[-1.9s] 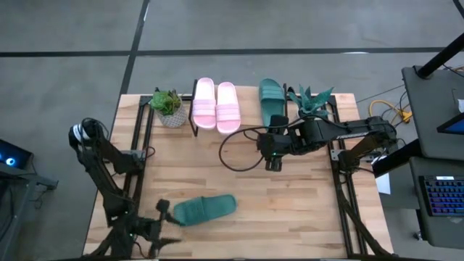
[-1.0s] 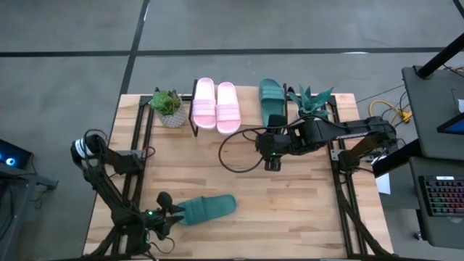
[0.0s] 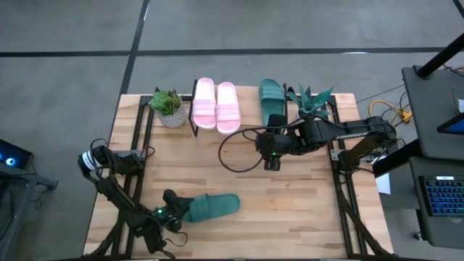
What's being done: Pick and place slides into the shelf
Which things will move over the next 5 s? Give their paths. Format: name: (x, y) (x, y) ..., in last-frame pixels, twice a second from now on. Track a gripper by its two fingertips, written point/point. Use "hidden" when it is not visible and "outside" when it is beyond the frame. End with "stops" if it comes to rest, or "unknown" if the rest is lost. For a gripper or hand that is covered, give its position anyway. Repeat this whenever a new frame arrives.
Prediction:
green slide sandal: (208, 207) (211, 201) (212, 199) (215, 212) (213, 208) (212, 206) (211, 205) (212, 207) (212, 209) (212, 209) (213, 204)
robot's left gripper: (194, 202)/(194, 207) (197, 198)/(197, 198) (194, 194)/(194, 194) (195, 202)/(195, 202) (190, 196)/(190, 196) stops
robot's right gripper: (261, 148)/(262, 135) (260, 148)/(262, 135) (254, 162)/(253, 148) (259, 198)/(255, 186) (261, 215)/(257, 207) (248, 215)/(244, 209) (247, 215)/(242, 209) (252, 220)/(247, 214) (244, 219)/(238, 212) (237, 217)/(232, 210) (234, 212)/(233, 211)

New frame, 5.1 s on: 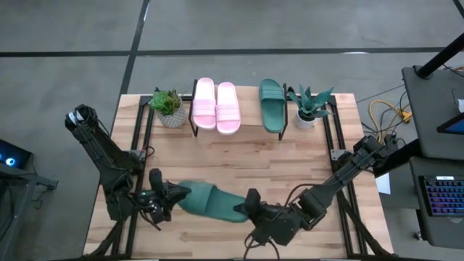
green slide sandal: (214, 202) (228, 161) (242, 120) (249, 108) (254, 104) (254, 105) stops
robot's left gripper: (190, 192)/(190, 193) (178, 164)/(184, 173) (178, 164)/(184, 173) (178, 164)/(184, 173) (178, 164)/(184, 173) (178, 164)/(184, 173) (178, 164)/(184, 173) (178, 164)/(184, 173) (178, 164)/(184, 174) (190, 190)/(186, 203) (196, 146)/(196, 157)
robot's right gripper: (234, 208)/(233, 207) (239, 183)/(239, 182) (245, 140)/(246, 138) (252, 110)/(253, 109) (256, 112)/(257, 110) (253, 119)/(254, 117) (251, 126)/(253, 120) (252, 136)/(254, 124) (244, 143)/(248, 131) (246, 136)/(251, 125) (257, 141)/(262, 130)

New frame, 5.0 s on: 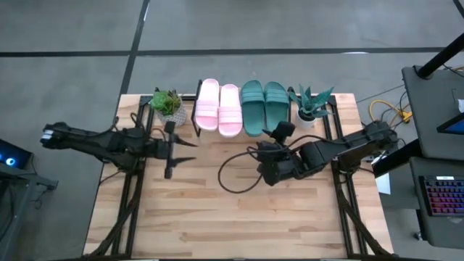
robot's left gripper: (196, 146)/(196, 157) (187, 153)/(187, 154) (178, 148)/(178, 148) (180, 154)/(180, 154) (182, 156)/(182, 156) stops
robot's right gripper: (257, 141)/(262, 130) (267, 139)/(273, 129) (269, 138)/(276, 128) (268, 143)/(274, 133) (256, 174)/(257, 162) (266, 171)/(265, 165) (272, 149)/(272, 149) (286, 151)/(286, 151) (293, 152)/(293, 152) stops

